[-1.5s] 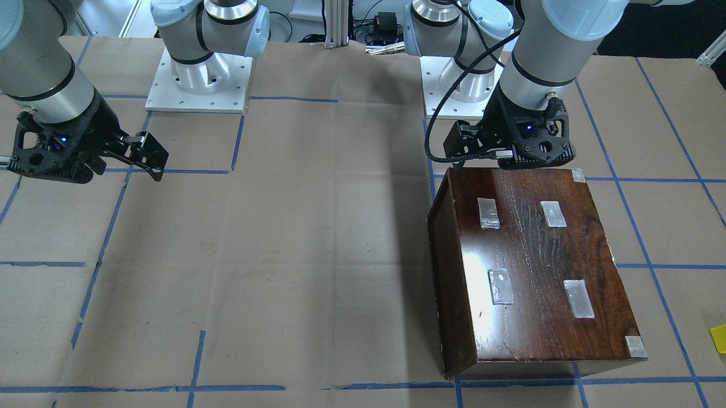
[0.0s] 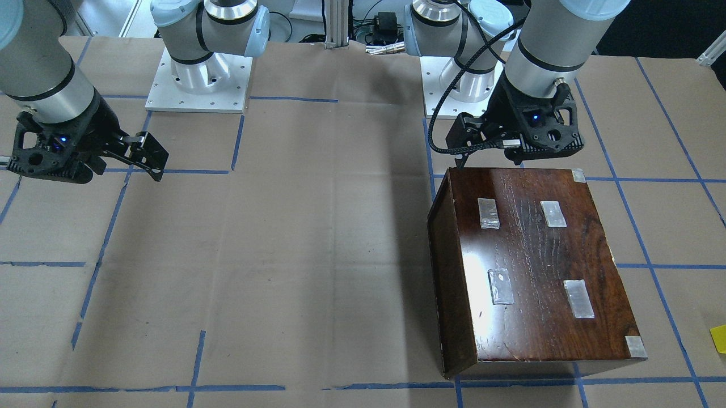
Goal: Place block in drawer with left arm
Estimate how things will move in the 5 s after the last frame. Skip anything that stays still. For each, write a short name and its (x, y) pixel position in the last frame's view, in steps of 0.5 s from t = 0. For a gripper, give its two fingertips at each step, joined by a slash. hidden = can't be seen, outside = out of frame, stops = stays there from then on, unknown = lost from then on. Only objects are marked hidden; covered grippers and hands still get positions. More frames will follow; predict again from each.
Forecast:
robot's left gripper: (512, 161)/(460, 165) (511, 161)/(459, 164) (525, 157)/(474, 163) (566, 159)/(519, 169) (641, 180)/(592, 183) (675, 218)/(629, 219) (684, 250)/(643, 249) (669, 259)/(634, 258) (651, 266)/(619, 263) (640, 270)/(612, 266) (631, 269)/(604, 265)

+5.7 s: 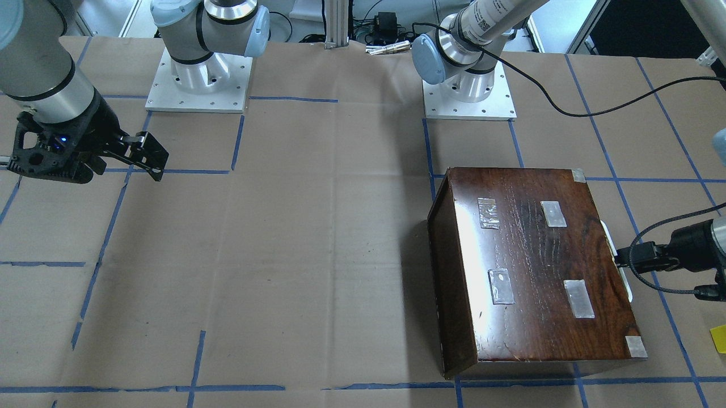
light wooden drawer: (550, 265) (563, 265) (580, 266) (596, 266) (606, 267) (613, 268) (618, 269) stops
robot's left gripper: (629, 270)/(602, 266) (646, 262)/(616, 259) (662, 255)/(632, 254) (680, 250)/(651, 250) (689, 247)/(661, 247) (696, 248)/(668, 248) (708, 250)/(680, 251) outside/(723, 271) outside outside outside/(720, 341)

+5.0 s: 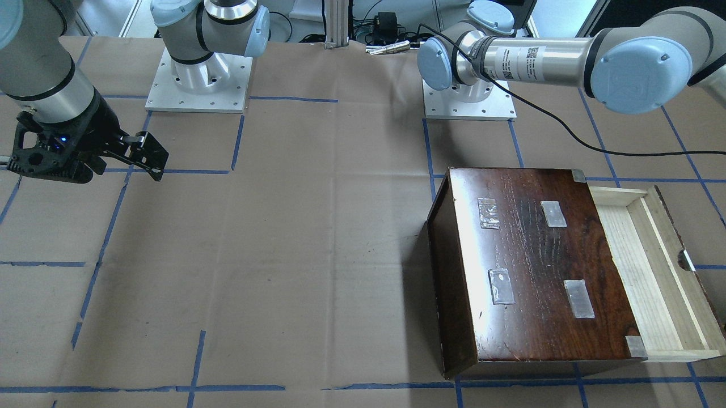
yellow block: hidden hidden hidden hidden hidden hidden (682, 250) (666, 258) (649, 265) (638, 269) (635, 268)
robot's left gripper: outside/(721, 342) outside/(715, 336) outside/(716, 339) outside outside outside (697, 250)/(672, 247) (661, 267)/(638, 265) (649, 273)/(627, 270) (641, 273)/(619, 270) (643, 272)/(616, 268)

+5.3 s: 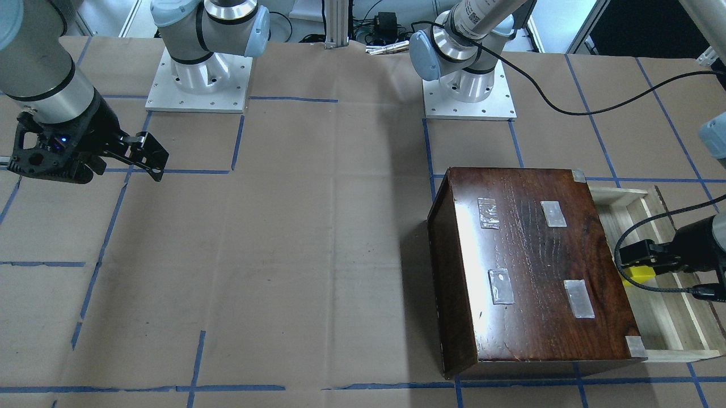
robot's left gripper: (646, 271)/(614, 266) (667, 265)/(628, 260) (694, 231)/(643, 229) (611, 197)/(558, 199) (523, 171)/(471, 174) (504, 154)/(454, 157) (511, 152)/(460, 156) (514, 159)/(463, 163) stops

